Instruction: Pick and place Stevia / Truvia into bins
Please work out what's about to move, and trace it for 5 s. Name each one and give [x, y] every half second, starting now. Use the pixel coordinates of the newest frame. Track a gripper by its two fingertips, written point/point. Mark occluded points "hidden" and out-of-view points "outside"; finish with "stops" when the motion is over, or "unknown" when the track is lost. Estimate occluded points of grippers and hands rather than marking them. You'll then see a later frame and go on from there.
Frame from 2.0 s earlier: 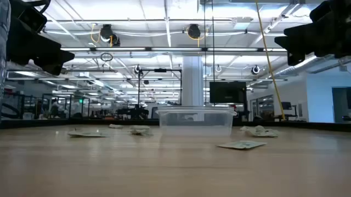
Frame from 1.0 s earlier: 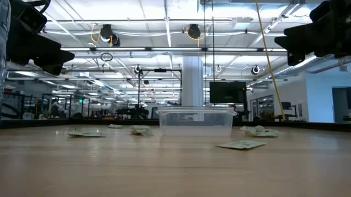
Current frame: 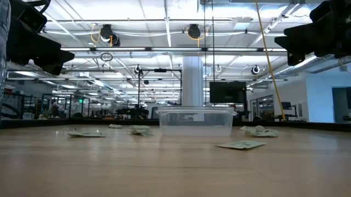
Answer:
robot's left gripper: [73, 56]/[60, 48] [73, 56]/[60, 48] [74, 56]/[61, 48] [78, 56]/[67, 52] [80, 45]/[69, 36] [80, 39]/[70, 28] [88, 47]/[88, 40] [89, 23]/[92, 19] [99, 41]/[105, 39] [107, 34]/[112, 30] [105, 40]/[110, 37]
robot's right gripper: [284, 36]/[276, 42] [284, 36]/[276, 42] [284, 36]/[276, 42] [284, 36]/[276, 42] [284, 36]/[276, 42] [284, 36]/[276, 42] [284, 36]/[276, 42] [285, 7]/[278, 15] [256, 36]/[257, 39] [245, 109]/[246, 107] [248, 123]/[249, 122]

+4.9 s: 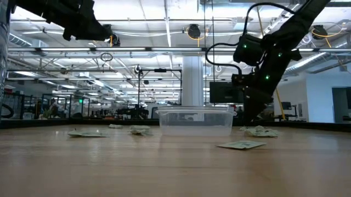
green sweetener packet: [247, 129] [246, 129] [203, 85] [180, 120] [178, 130] [178, 130] [178, 130] [178, 130] [178, 130] [173, 130] [172, 130]
green sweetener packet: [116, 126] [116, 126] [116, 126] [116, 126] [116, 126] [116, 125] [119, 120] [135, 95] [168, 94] [170, 118] [168, 126]
clear plastic bin: [196, 121] [196, 121] [196, 121] [196, 121] [196, 121] [196, 121] [196, 121] [196, 121] [196, 121] [190, 121] [188, 121]
robot's left gripper: [105, 39]/[110, 36] [105, 42]/[109, 39] [105, 42]/[109, 39] [104, 46]/[109, 42] [102, 78]/[108, 75] [103, 118]/[111, 118] [109, 128]/[113, 128] [138, 95]/[138, 94] [175, 89]/[176, 88] [170, 112]/[172, 112] [167, 63]/[169, 61]
robot's right gripper: [246, 120]/[248, 119] [244, 123]/[244, 122] [199, 79]/[199, 79] [185, 110]/[185, 110] [183, 79]/[183, 78] [189, 45]/[190, 45] [189, 45]/[190, 44] [198, 60]/[199, 58] [208, 52]/[210, 50] [215, 59]/[217, 58] [219, 88]/[222, 88]

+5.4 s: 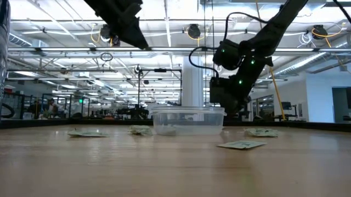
green sweetener packet: [220, 127] [220, 127] [206, 105] [200, 99] [202, 114] [199, 120] [199, 120] [199, 120] [198, 119] [196, 116] [193, 121]
green sweetener packet: [140, 127] [140, 127] [140, 127] [140, 127] [140, 127] [140, 127] [141, 127] [155, 103] [170, 98] [180, 116] [178, 127]
robot's left gripper: [144, 48]/[147, 47] [140, 54]/[144, 53] [139, 54]/[143, 54] [136, 56]/[139, 56] [132, 60]/[135, 60] [133, 102]/[136, 103] [135, 130]/[138, 131] [153, 102]/[153, 102] [185, 87]/[185, 87] [184, 115]/[185, 114] [176, 76]/[176, 74]
robot's right gripper: [223, 119]/[227, 117] [225, 125]/[226, 125] [217, 111]/[217, 111] [205, 93]/[205, 93] [207, 98]/[207, 98] [204, 95]/[204, 96] [196, 88]/[196, 88] [196, 89]/[196, 89] [194, 88]/[195, 88] [200, 69]/[201, 70] [233, 82]/[232, 83]

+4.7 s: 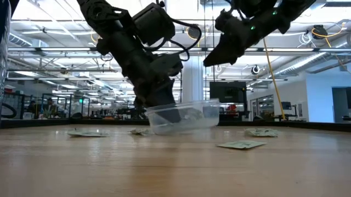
green sweetener packet: [195, 115] [191, 124] stops
green sweetener packet: [184, 124] [175, 129] stops
green sweetener packet: [261, 131] [261, 131] [260, 131] [259, 131] [252, 124] [215, 102] [186, 109] [183, 124] stops
green sweetener packet: [264, 134] [264, 134] [263, 134] [262, 134] [261, 135] [259, 135] [259, 135] [259, 135] [258, 134] [255, 134] [211, 77]
robot's left gripper: [177, 120]/[179, 119] [164, 47]/[164, 46] [144, 28]/[145, 25] [143, 33]/[145, 29] [143, 33]/[144, 30] [144, 31]/[146, 28] [142, 35]/[143, 32] [135, 43]/[136, 41] [135, 43]/[136, 41] [135, 43]/[136, 41] [133, 39]/[135, 35]
robot's right gripper: [206, 62]/[206, 63] [250, 94]/[250, 95] [270, 124]/[269, 124] [263, 120]/[263, 120] [275, 136]/[275, 136] [212, 85]/[212, 85] [195, 107]/[195, 107] [237, 87]/[233, 87] [263, 122]/[256, 122] [264, 133]/[262, 132] [214, 77]/[214, 77]

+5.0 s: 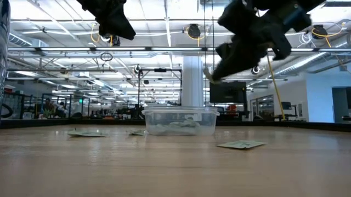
green sweetener packet: [211, 77] [190, 86] [185, 123] stops
green sweetener packet: [88, 134] [88, 134] [88, 134] [88, 134] [88, 134] [88, 134] [90, 133] [92, 132] [112, 129] [145, 124] [164, 122]
robot's left gripper: [133, 39]/[135, 35] [128, 30]/[130, 26] [118, 36]/[119, 33] [82, 78]/[78, 72] [78, 112]/[73, 106] [87, 119]/[79, 116] [94, 121]/[86, 119] [84, 134]/[77, 134] [117, 107]/[116, 107] [160, 96]/[159, 96] [174, 93]/[173, 93]
robot's right gripper: [214, 77]/[214, 77] [196, 88]/[195, 88] [199, 103]/[195, 101] [185, 69]/[182, 69] [182, 66]/[179, 65] [182, 67]/[178, 64] [182, 67]/[179, 65] [182, 67]/[179, 65] [182, 67]/[179, 65] [202, 81]/[197, 80] [250, 80]/[231, 81]

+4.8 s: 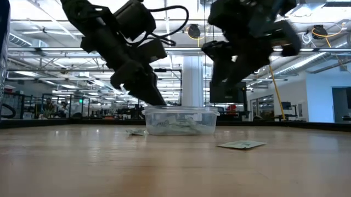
green sweetener packet: [242, 144] [242, 144] [235, 143] [220, 128] [182, 82] [180, 118] [179, 121] stops
robot's left gripper: [167, 108]/[166, 108] [169, 68]/[169, 68] [153, 31]/[153, 30] [138, 14]/[138, 12] [135, 16]/[136, 15] [127, 29]/[127, 28] [103, 77]/[99, 78] [115, 100]/[112, 100] [131, 97]/[126, 97] [133, 116]/[125, 121] [137, 130]/[130, 134]
robot's right gripper: [227, 84]/[215, 84] [256, 90]/[235, 92] [251, 146]/[231, 142] [228, 131]/[227, 131] [188, 85]/[187, 85] [182, 98]/[179, 96] [172, 84]/[169, 82] [172, 87]/[169, 81] [168, 81]/[167, 74] stops

